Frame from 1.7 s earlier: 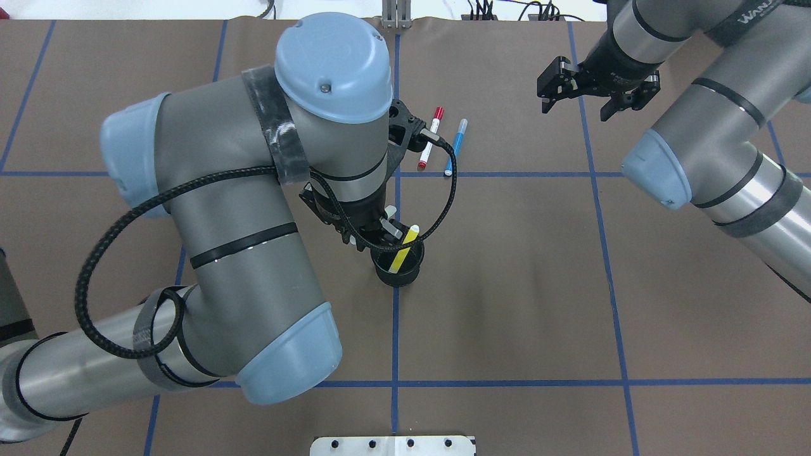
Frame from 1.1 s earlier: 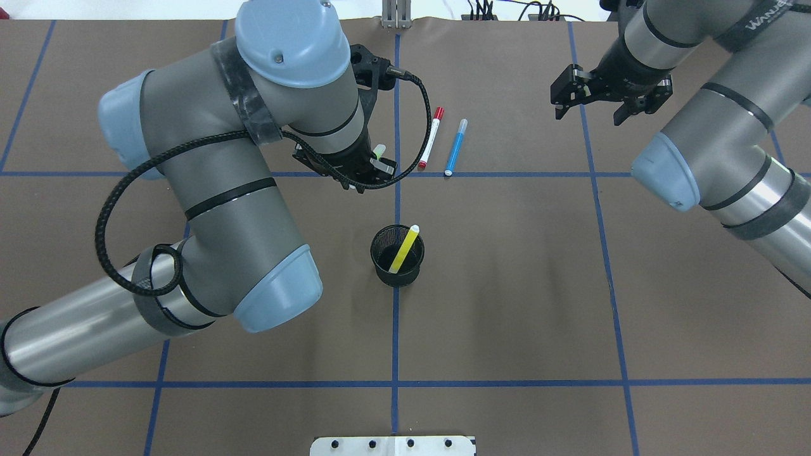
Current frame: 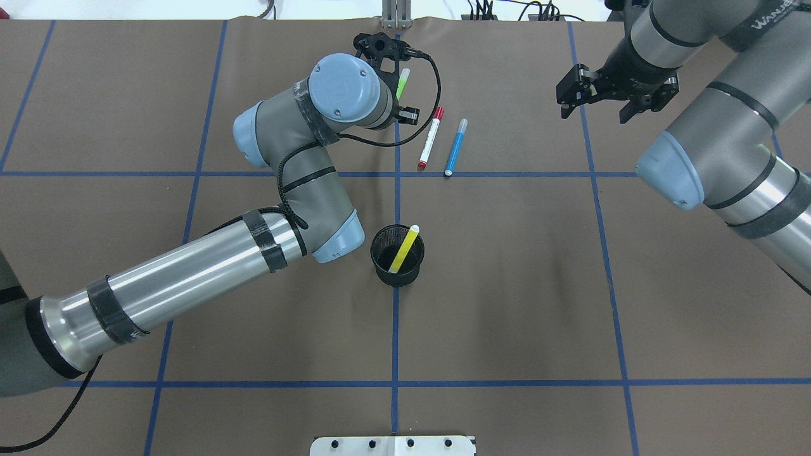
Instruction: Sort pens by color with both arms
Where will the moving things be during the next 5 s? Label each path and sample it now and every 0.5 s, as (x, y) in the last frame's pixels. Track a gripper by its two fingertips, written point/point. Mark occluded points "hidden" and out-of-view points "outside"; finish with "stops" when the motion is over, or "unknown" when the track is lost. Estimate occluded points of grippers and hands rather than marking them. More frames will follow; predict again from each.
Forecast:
green marker: (399, 95) (400, 104) (401, 114) (402, 122) stops
robot's left gripper: (386, 114)/(395, 116) (385, 115)/(392, 118) (385, 119)/(395, 123) (378, 115)/(412, 127) (368, 109)/(413, 123) (290, 124)/(340, 136) (222, 136)/(271, 154) (154, 138)/(201, 162) (85, 133)/(130, 159) (60, 131)/(104, 157) (59, 130)/(104, 156)
robot's right gripper: (565, 114)/(618, 119) (564, 114)/(617, 118) (564, 114)/(617, 118) (562, 114)/(616, 118) (552, 108)/(606, 113) (525, 107)/(580, 111) (485, 117)/(542, 116) (448, 135)/(504, 145) (416, 157)/(470, 176) (394, 185)/(443, 201) (383, 201)/(416, 209)

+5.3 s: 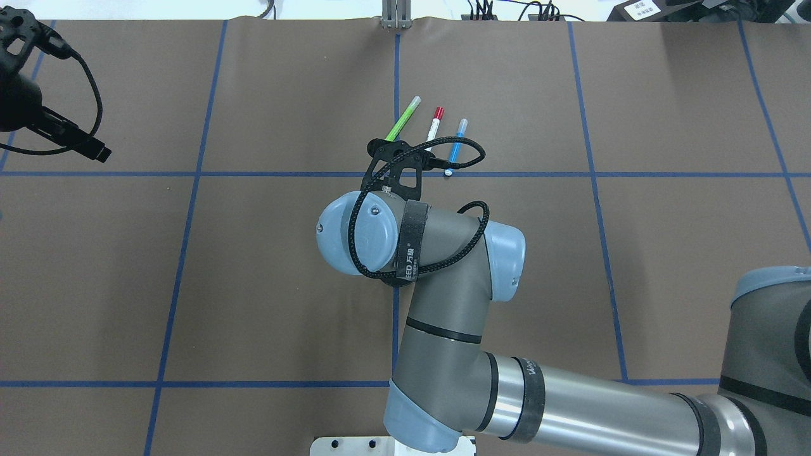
yellow marker: hidden hidden hidden hidden hidden hidden hidden (421, 225) (427, 210) (432, 199) (438, 183)
black mesh pen cup: (397, 255) hidden hidden hidden hidden hidden hidden (409, 266) stops
robot's right gripper: (388, 207)/(419, 215) (394, 211)/(426, 218) (399, 220)/(426, 226) (408, 228)/(430, 233) (413, 231)/(424, 234) (412, 230)/(422, 232) (416, 218)/(427, 221) (426, 187)/(437, 190) (438, 161)/(449, 164) (441, 152)/(453, 155) (449, 136)/(461, 139)

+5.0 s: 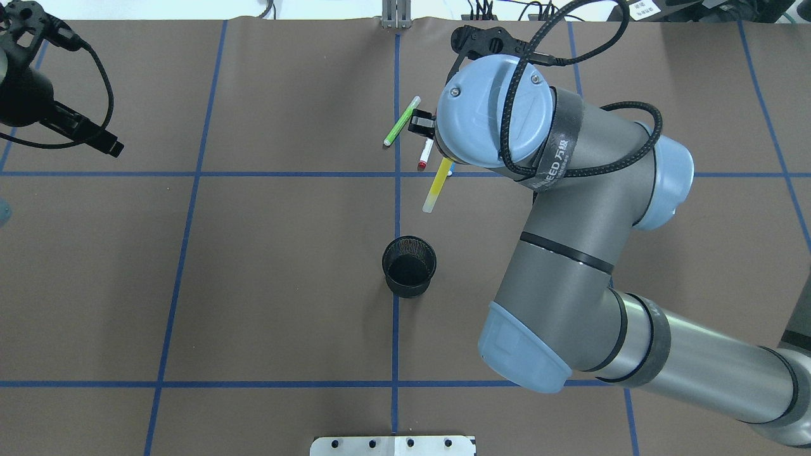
yellow marker: (438, 184) (435, 159) (426, 125) (415, 101) (404, 77) (398, 75) (402, 78) (399, 71) (395, 62) (397, 55) (406, 49)
robot's left gripper: (73, 126)/(119, 150) (76, 122)/(122, 146) (82, 118)/(129, 140) (83, 118)/(130, 140) (83, 118)/(130, 140) (83, 117)/(132, 137) (88, 111)/(137, 131) stops
robot's right gripper: (449, 137)/(461, 140) (448, 115)/(459, 119) (439, 82)/(449, 86) (421, 54)/(430, 58) (415, 34)/(424, 39) (411, 37)/(420, 42) (413, 40)/(423, 44) (409, 23)/(418, 26) (399, 12)/(409, 14) (386, 28)/(395, 29) (389, 20)/(398, 20)

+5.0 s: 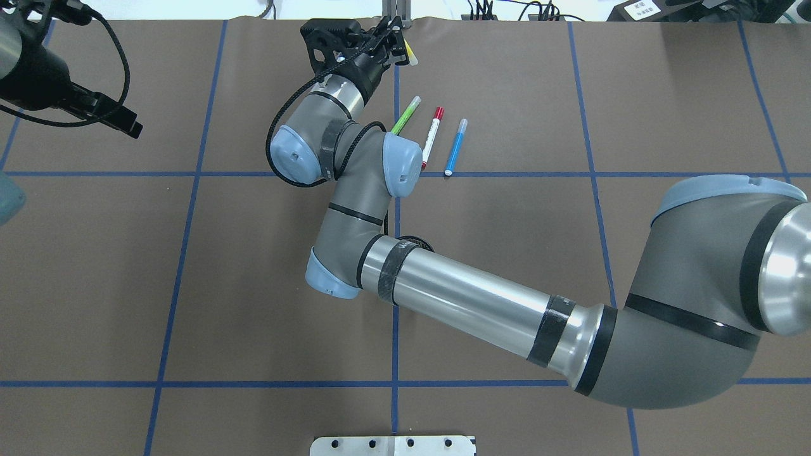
yellow marker: (407, 49) (388, 50) (370, 88) (347, 121) hidden hidden (343, 125) stops
robot's left gripper: (88, 113)/(138, 132) (87, 114)/(137, 132) (86, 115)/(135, 133) (86, 114)/(136, 133) (86, 114)/(136, 132) (74, 106)/(126, 124) (7, 85)/(64, 106) outside outside outside outside
robot's right gripper: (390, 20)/(399, 20) (372, 13)/(381, 14) (353, 7)/(377, 8) (331, 5)/(378, 6) outside/(362, 2) outside/(400, 7) (455, 16)/(509, 22) (608, 42)/(664, 33) (751, 62)/(803, 45) outside outside

